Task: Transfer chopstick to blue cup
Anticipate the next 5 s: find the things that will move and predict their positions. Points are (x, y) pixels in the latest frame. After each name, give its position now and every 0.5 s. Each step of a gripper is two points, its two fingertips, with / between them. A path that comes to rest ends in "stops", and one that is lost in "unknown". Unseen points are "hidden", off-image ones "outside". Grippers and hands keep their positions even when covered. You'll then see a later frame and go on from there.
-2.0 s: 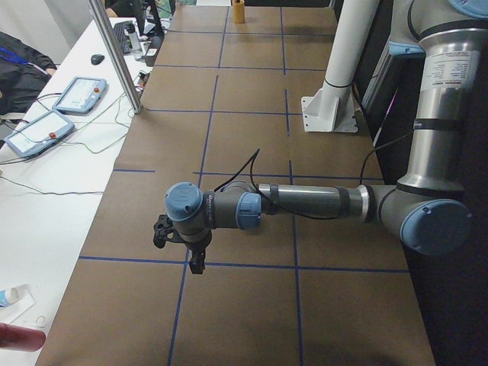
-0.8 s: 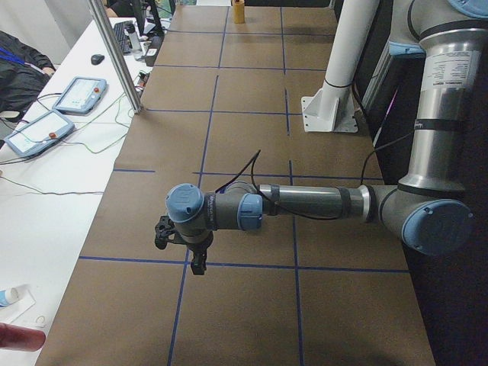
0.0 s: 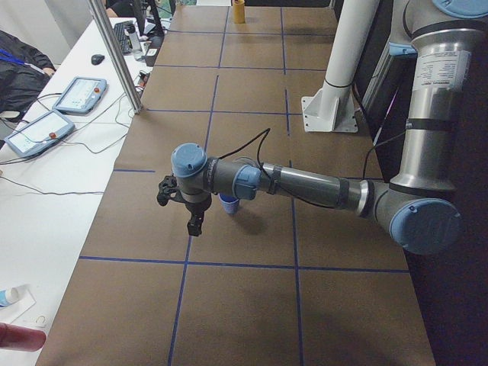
blue cup: (230, 202) (230, 202) (230, 198) (230, 191) (231, 184) (232, 165) (234, 135) (237, 106) (238, 100) (240, 104) (240, 105)
robot's left gripper: (199, 234)/(206, 209) (216, 219)/(220, 196) (228, 217)/(232, 195) (232, 218)/(236, 199) (231, 202)/(231, 201) (230, 153)/(230, 152) (242, 103)/(242, 102) (240, 99)/(240, 98) (241, 102)/(241, 101) (242, 104)/(240, 98) (237, 97)/(233, 84)

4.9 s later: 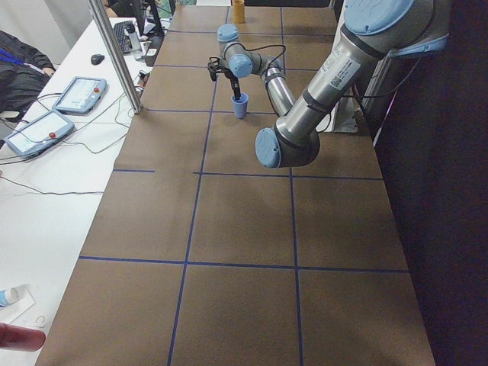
robot's left gripper: (238, 100)/(234, 86) (236, 97)/(233, 82) (226, 122)/(227, 106) (220, 134)/(223, 117) (220, 134)/(222, 118) (220, 137)/(222, 120) (220, 137)/(222, 120) (221, 135)/(223, 119) (221, 135)/(223, 119) (219, 138)/(221, 121) (202, 155)/(208, 138)

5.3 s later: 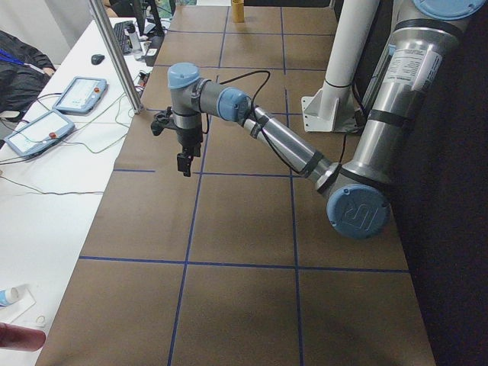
pink chopstick: hidden (230, 24) (222, 49) (220, 71) (225, 83) (230, 93) stops
robot's left gripper: (188, 176)/(197, 158) (175, 201)/(188, 181) (168, 225)/(183, 203) (166, 240)/(182, 217) (167, 242)/(182, 219) (167, 241)/(182, 219) (166, 241)/(181, 218) (168, 241)/(182, 218) (171, 240)/(184, 216) (181, 258)/(192, 232) (198, 273)/(207, 245)
robot's right gripper: outside (213, 1)/(214, 1) (207, 36)/(208, 35) (204, 57)/(204, 56) (212, 68)/(212, 66) (218, 72)/(218, 71) (222, 68)/(223, 59) (216, 35)/(218, 27) (226, 18)/(226, 9) (239, 17)/(238, 11) (243, 20)/(244, 14)

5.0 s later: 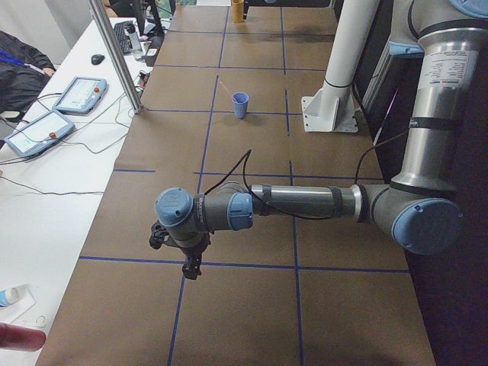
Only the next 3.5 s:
robot's left gripper: (199, 273)/(207, 245) (201, 275)/(209, 247) (201, 275)/(210, 247) (204, 278)/(212, 250) stops
robot's right gripper: (244, 19)/(244, 14) (245, 12)/(247, 8) outside stops

